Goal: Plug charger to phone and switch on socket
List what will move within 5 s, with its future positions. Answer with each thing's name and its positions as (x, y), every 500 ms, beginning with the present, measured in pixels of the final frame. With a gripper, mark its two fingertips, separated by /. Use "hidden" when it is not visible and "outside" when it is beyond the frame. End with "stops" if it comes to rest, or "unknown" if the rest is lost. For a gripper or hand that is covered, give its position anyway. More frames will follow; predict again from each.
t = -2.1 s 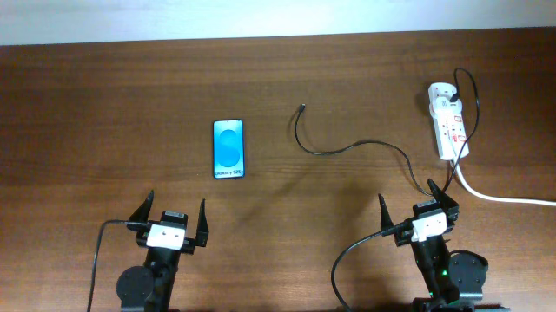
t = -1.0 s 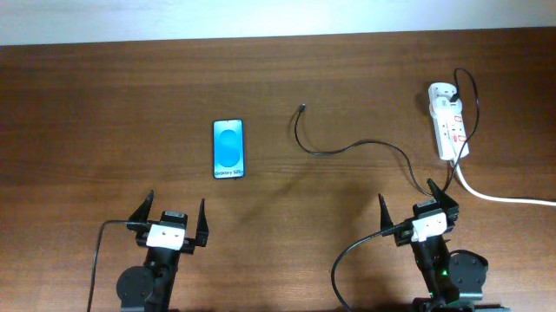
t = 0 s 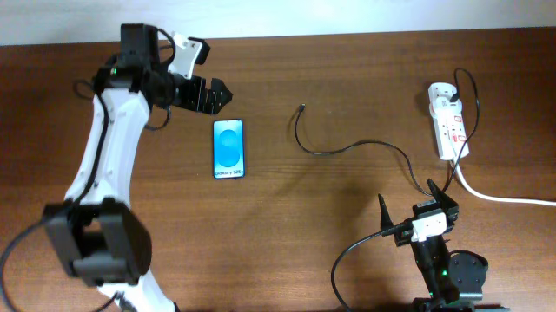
blue-screen smartphone: (228, 149) (228, 149) (228, 149) (229, 148) (230, 147) (230, 125) (234, 116) (248, 113) (268, 99) (281, 110) (292, 125)
robot's left gripper: (196, 90)/(230, 98) (207, 117)/(244, 116) (210, 146)/(247, 142) (210, 151)/(247, 149) (217, 150)/(246, 149) (221, 139)/(250, 135) (226, 118)/(253, 103) (242, 126)/(264, 102) (264, 116)/(274, 81) (255, 127)/(268, 97) (282, 145)/(300, 118)
robot's right gripper: (381, 195)/(427, 181) (381, 195)/(427, 181) (381, 195)/(427, 181) (381, 195)/(427, 181) (381, 195)/(427, 181) (381, 195)/(427, 181) (382, 195)/(428, 181) (387, 187)/(429, 180) (366, 167)/(401, 166) (335, 142)/(354, 144) (306, 139)/(319, 144)

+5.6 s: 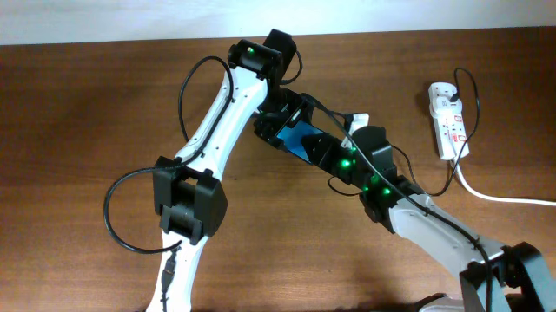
blue-screen smartphone: (304, 141) (318, 136) (349, 114) (325, 83) (307, 58) (300, 53) (268, 56) (246, 90) (244, 96) stops
robot's left gripper: (289, 148)/(309, 123) (292, 148)/(312, 123) (295, 117)/(314, 102) (292, 70)/(302, 49) (305, 49)/(314, 28) (321, 37)/(322, 36) (264, 43)/(264, 42) (249, 87)/(250, 86) stops
robot's right gripper: (304, 140)/(312, 145) (307, 138)/(308, 139) (358, 112)/(359, 112) (344, 68)/(344, 69) (313, 62)/(313, 62) (321, 54)/(321, 55) (332, 57)/(339, 70) (326, 92)/(344, 97) (295, 99)/(318, 108) (294, 109)/(307, 115) (301, 112)/(301, 112)

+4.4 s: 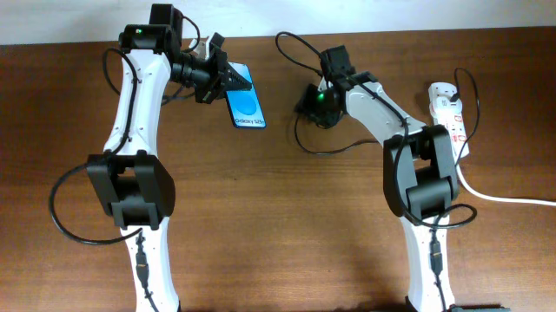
blue-screen smartphone: (244, 96) (244, 96) (245, 94) (252, 85) (256, 76) (257, 72) (260, 70) stops
black charger cable: (395, 147) (395, 147) (415, 144) (423, 150) (397, 154) (369, 151) stops
robot's left gripper: (249, 87)/(250, 86) (249, 87)/(249, 86) (250, 86)/(251, 85) (261, 74)/(261, 73) (268, 59)/(268, 58) (268, 59)/(268, 58) (276, 58)/(276, 57) stops
robot's right gripper: (295, 109)/(308, 116) (296, 114)/(296, 114) (332, 102)/(332, 102) (410, 153)/(411, 153) (301, 138)/(301, 138) (268, 133)/(268, 133) (265, 131)/(265, 131) (265, 130)/(265, 130) (265, 129)/(266, 129) (270, 126)/(270, 126) (270, 125)/(270, 125)

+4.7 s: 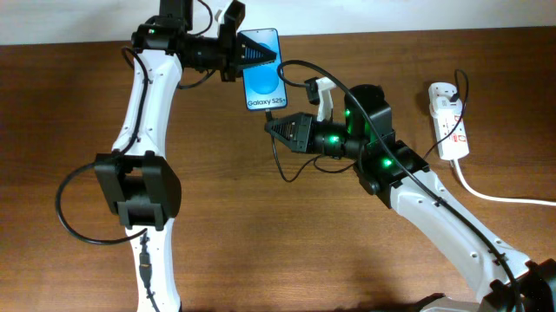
blue-screen smartphone: (263, 69) (265, 70) (263, 82) (260, 96) (253, 120) (248, 140) (244, 142) (238, 142) stops
black charger cable: (369, 148) (369, 148) (367, 156) (364, 164) (362, 169) (360, 174) stops
robot's left gripper: (275, 57)/(275, 56) (278, 58)/(278, 57) (286, 61)/(286, 61) (263, 94)/(264, 93) (260, 121)/(261, 120) (256, 136)/(256, 136) (250, 137)/(258, 134) (237, 139)/(248, 136) (219, 138)/(241, 134) (190, 90)/(216, 84) (182, 59)/(212, 54)
robot's right gripper: (269, 126)/(269, 126) (270, 124)/(270, 124) (273, 124)/(281, 125) (332, 128)/(345, 130) (332, 132)/(347, 134) (333, 132)/(347, 134) (334, 132)/(348, 134) (334, 131)/(348, 134) (334, 133)/(349, 135) (338, 127)/(355, 129) (525, 122)/(554, 146)

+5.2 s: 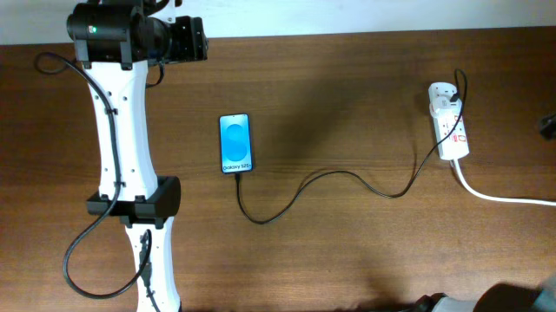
robot's right gripper: (541, 123)/outside (490, 116)/(509, 135) (459, 117)/(479, 133) (458, 118)/(476, 135) (458, 118)/(477, 135) (458, 117)/(479, 131) (455, 121)/(477, 136) (524, 60)/(554, 77) (447, 101)/(505, 106) (415, 206)/(465, 212) (422, 163)/(475, 164)

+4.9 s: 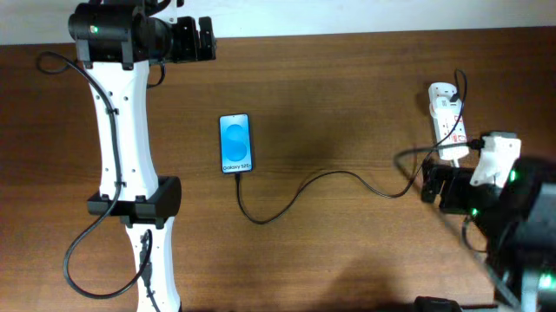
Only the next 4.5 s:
robot's left gripper: (169, 51)/(215, 44) (169, 51)/(215, 44) (169, 51)/(215, 44) (169, 51)/(215, 44) (166, 49)/(213, 46) (144, 99)/(194, 104) (147, 173)/(196, 179) (147, 188)/(197, 196) (152, 193)/(200, 202) (152, 193)/(200, 202)
robot's right gripper: (425, 164)/(477, 167) (411, 170)/(463, 167) (406, 178)/(456, 177) (398, 187)/(444, 186) stops

